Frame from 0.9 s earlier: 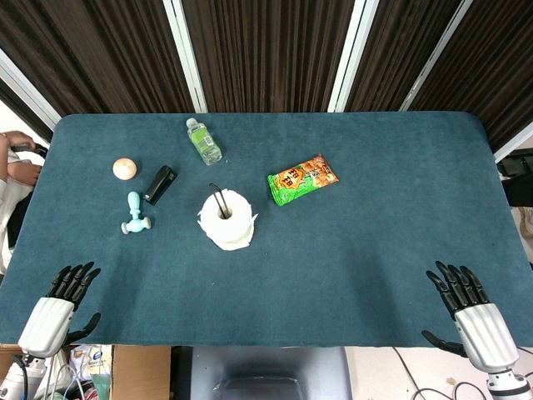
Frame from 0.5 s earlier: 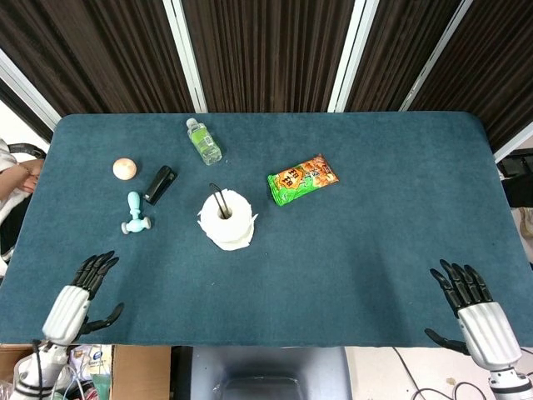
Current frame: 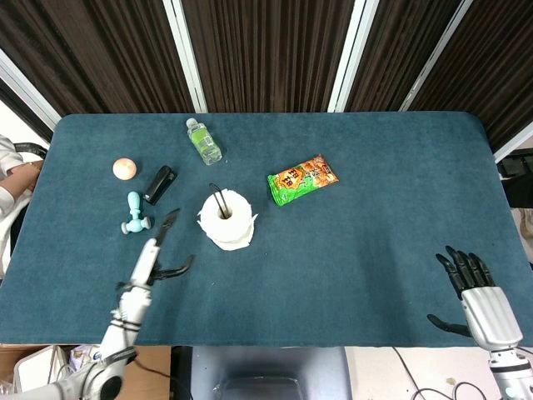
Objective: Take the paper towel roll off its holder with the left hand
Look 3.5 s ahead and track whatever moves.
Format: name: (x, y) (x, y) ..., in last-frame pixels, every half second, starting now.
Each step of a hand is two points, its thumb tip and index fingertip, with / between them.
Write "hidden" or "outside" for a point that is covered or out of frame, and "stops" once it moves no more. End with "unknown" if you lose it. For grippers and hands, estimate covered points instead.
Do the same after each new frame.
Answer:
white paper towel roll: (227, 219) (231, 218) (230, 215) (227, 194) (191, 146) (140, 182) (160, 216) (172, 236)
left robot hand: (193, 256)/(179, 209) (228, 241)/(212, 199) (228, 232)/(211, 193) (224, 217)/(203, 175) (187, 184)/(151, 126) (140, 208)/(111, 165) (160, 240)/(138, 198) (172, 259)/(154, 218)
right robot hand: (428, 316)/(436, 255) (434, 313)/(446, 252) (438, 314)/(451, 252) (437, 317)/(450, 255) (436, 321)/(447, 258) (426, 323)/(433, 261) stops

